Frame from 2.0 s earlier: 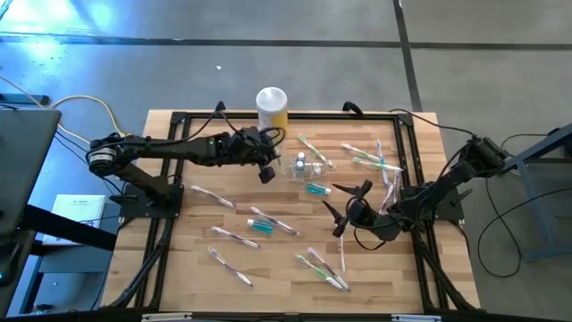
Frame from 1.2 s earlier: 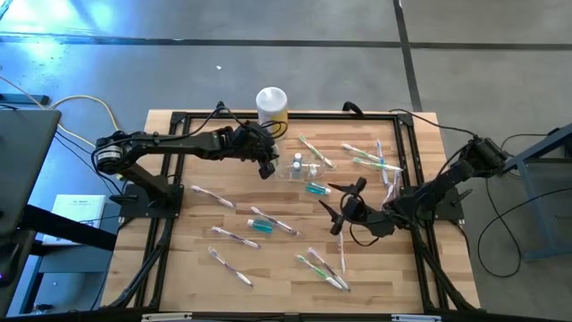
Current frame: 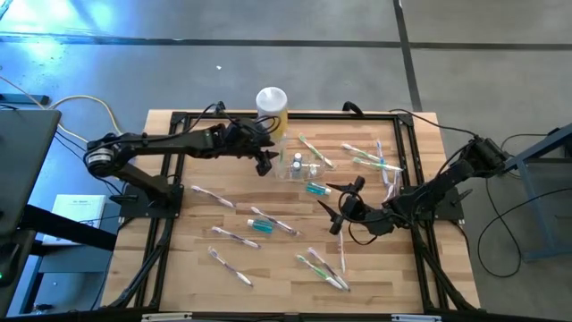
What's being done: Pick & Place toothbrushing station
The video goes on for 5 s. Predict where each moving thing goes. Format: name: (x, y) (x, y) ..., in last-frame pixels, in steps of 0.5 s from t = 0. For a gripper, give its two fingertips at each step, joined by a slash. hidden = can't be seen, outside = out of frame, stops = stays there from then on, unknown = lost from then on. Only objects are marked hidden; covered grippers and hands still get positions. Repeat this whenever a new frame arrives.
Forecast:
robot's left gripper: (274, 144)/(278, 153) (271, 139)/(275, 148) (264, 135)/(268, 145) (248, 151)/(252, 160) (246, 177)/(250, 187) (237, 179)/(241, 190) (238, 182)/(241, 192) (240, 187)/(243, 197) stops
robot's right gripper: (318, 200)/(326, 185) (318, 200)/(326, 185) (319, 201)/(326, 186) (318, 222)/(320, 206) (323, 231)/(324, 215) (323, 234)/(323, 218) (316, 215)/(319, 201) (327, 200)/(333, 187) (324, 196)/(330, 184) (326, 197)/(330, 189) (327, 197)/(329, 193)

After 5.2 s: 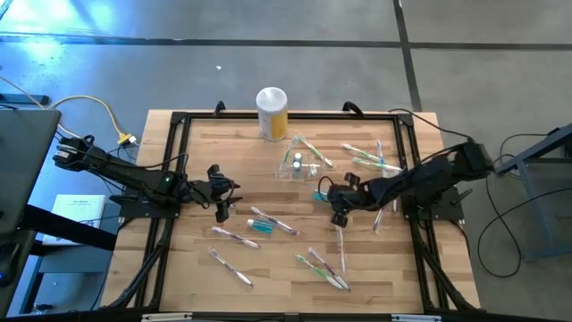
blue mouthwash bottle with white cap: (324, 198) hidden hidden hidden hidden hidden hidden hidden (284, 218) (277, 221) (276, 221)
robot's left gripper: (241, 187)/(243, 197) (241, 187)/(243, 197) (241, 187)/(243, 197) (240, 189)/(242, 199) (240, 190)/(242, 201) (241, 192)/(242, 202) (241, 193)/(242, 203) (244, 197)/(245, 208) (253, 209)/(248, 217) (264, 216)/(261, 223) (275, 223)/(274, 231)
robot's right gripper: (332, 201)/(334, 197) (330, 194)/(331, 189) (319, 171)/(320, 166) (308, 164)/(309, 158) (310, 162)/(311, 156) (316, 162)/(317, 157) (316, 162)/(317, 157) (313, 175)/(313, 169) (301, 209)/(299, 206) (285, 216)/(283, 213) (286, 215)/(284, 212)

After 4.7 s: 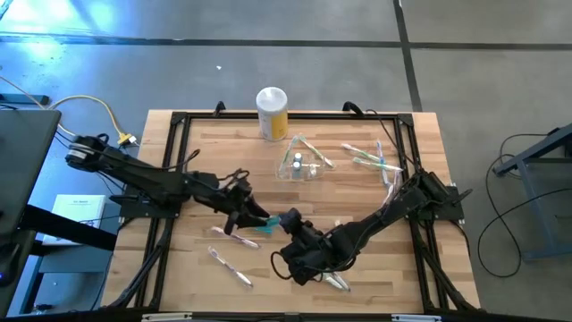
blue mouthwash bottle with white cap: (275, 221) (276, 222) (276, 222) (276, 220) (277, 216) (278, 212) stops
robot's left gripper: (270, 218)/(267, 226) (276, 225)/(275, 233) (275, 228)/(275, 231) (277, 222)/(276, 226) (277, 221)/(276, 224) (279, 211)/(278, 215) stops
robot's right gripper: (284, 216)/(282, 213) (287, 216)/(285, 212) (288, 215)/(287, 210) (325, 206)/(329, 198) (326, 214)/(331, 206) (337, 201)/(343, 196) (312, 211)/(316, 206) (302, 213)/(304, 208) (298, 243)/(297, 237) (296, 235)/(296, 227) (297, 239)/(297, 218)

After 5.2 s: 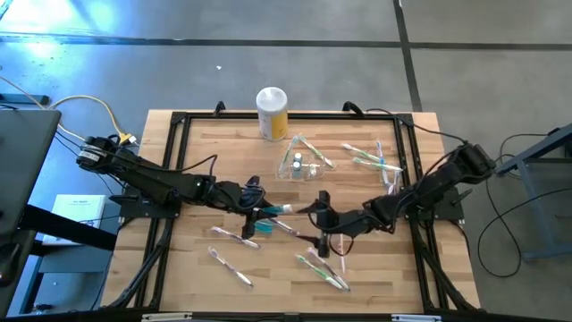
blue mouthwash bottle with white cap: (278, 209) (279, 207) (280, 205) (283, 205) (284, 205) (285, 207) (292, 202) (306, 183) (318, 143) (310, 149) (304, 157)
robot's left gripper: (278, 211)/(278, 215) (279, 209)/(279, 213) (283, 206)/(283, 210) (286, 205)/(286, 209) (286, 205)/(286, 210) (287, 202)/(286, 212) (284, 200)/(284, 216) (273, 201)/(274, 216) stops
robot's right gripper: (295, 233)/(296, 212) (287, 222)/(289, 202) (286, 217)/(286, 201) (286, 215)/(287, 202) (286, 208)/(286, 203) (288, 210)/(289, 205) (293, 210)/(293, 205) (308, 186)/(309, 181) (318, 145)/(321, 141) (311, 151)/(314, 148) (309, 158)/(312, 154)

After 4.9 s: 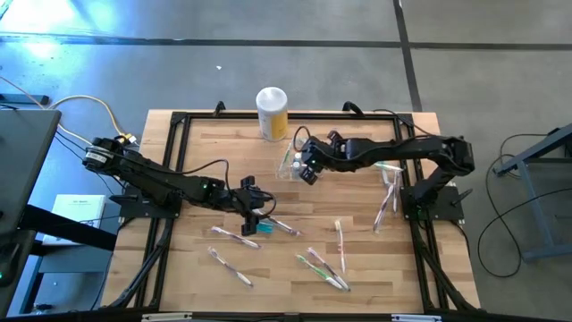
robot's left gripper: (269, 201)/(270, 216) (269, 201)/(270, 216) (269, 201)/(270, 216) (269, 201)/(269, 216) (267, 202)/(268, 216) (265, 203)/(266, 217) (265, 203)/(267, 218) (263, 203)/(264, 218) (262, 203)/(263, 218) (260, 208)/(261, 222) (253, 210)/(257, 223)
robot's right gripper: (309, 157)/(312, 153) (307, 159)/(310, 155) (306, 160)/(309, 155) (302, 157)/(309, 150) (313, 150)/(316, 145) (356, 182)/(359, 179) (354, 179)/(357, 176) (365, 180)/(368, 178) (363, 175)/(366, 173) (350, 175)/(353, 173) (346, 176)/(349, 174)

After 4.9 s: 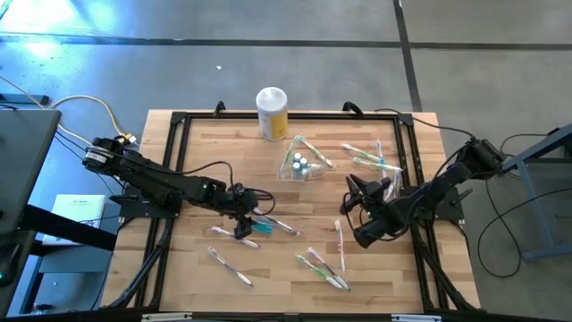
wrapped purple and white toothbrush: hidden hidden hidden hidden (213, 196) (213, 196) (213, 196) (213, 199) (213, 203) (232, 200) (248, 216)
robot's left gripper: (254, 209)/(257, 223) (244, 209)/(249, 222) (236, 208)/(240, 220) (215, 195)/(220, 208) (213, 186)/(217, 199) (213, 189)/(217, 201) (211, 192)/(214, 204) (211, 196)/(214, 203) (216, 197)/(217, 198) (232, 197)/(232, 197) (252, 214)/(252, 214)
robot's right gripper: (347, 176)/(350, 174) (345, 175)/(348, 173) (343, 174)/(346, 173) (342, 175)/(345, 173) (342, 174)/(345, 172) (342, 175)/(345, 174) (342, 174)/(345, 173) (342, 174)/(345, 173) (342, 175)/(345, 173) (336, 180)/(338, 178) (309, 217)/(310, 214)

